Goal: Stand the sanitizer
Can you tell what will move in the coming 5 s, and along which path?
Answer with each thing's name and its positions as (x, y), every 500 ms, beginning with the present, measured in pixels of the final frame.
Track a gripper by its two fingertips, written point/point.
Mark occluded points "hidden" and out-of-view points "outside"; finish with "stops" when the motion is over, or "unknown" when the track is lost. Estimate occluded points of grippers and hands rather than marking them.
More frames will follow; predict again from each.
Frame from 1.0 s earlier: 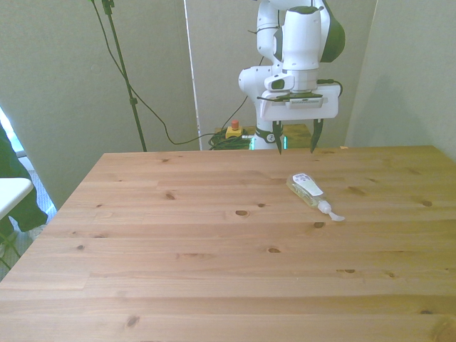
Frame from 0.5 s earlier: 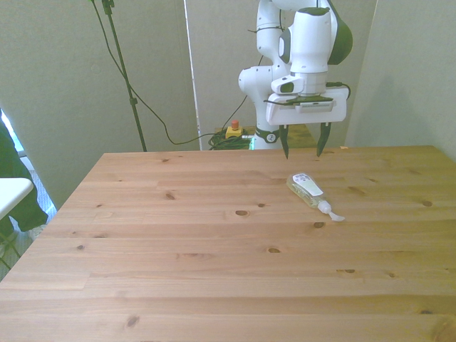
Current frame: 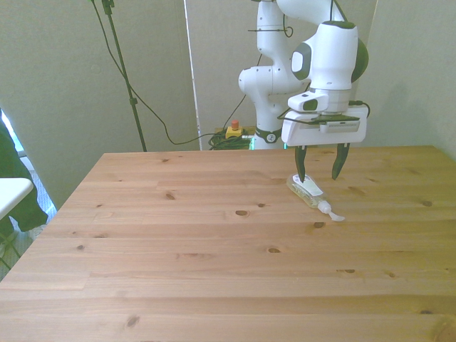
clear sanitizer pump bottle: (311, 195) (311, 195) (310, 196) (308, 197) (306, 198) (306, 204) (302, 209) (283, 216) (280, 218) (279, 226) (278, 230)
white robot gripper with dark fingers: (302, 182)/(333, 180) (304, 205)/(336, 202) (304, 211)/(330, 209) (303, 216)/(323, 215) (303, 222)/(316, 221) (300, 220)/(313, 220) (292, 214)/(306, 213) (279, 196)/(290, 201) (273, 192)/(285, 198) (271, 201)/(282, 207) (265, 204)/(286, 214)

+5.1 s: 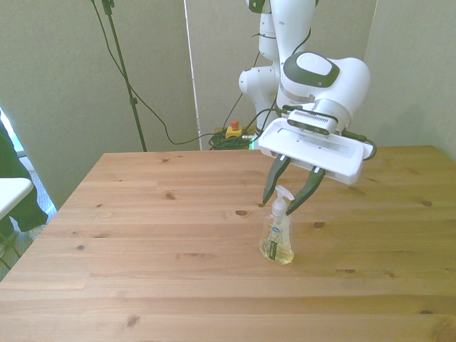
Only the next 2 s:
white robot gripper with dark fingers: (264, 204)/(287, 215) (273, 206)/(311, 218) (274, 189)/(316, 201) (265, 169)/(305, 178) (263, 157)/(302, 165)

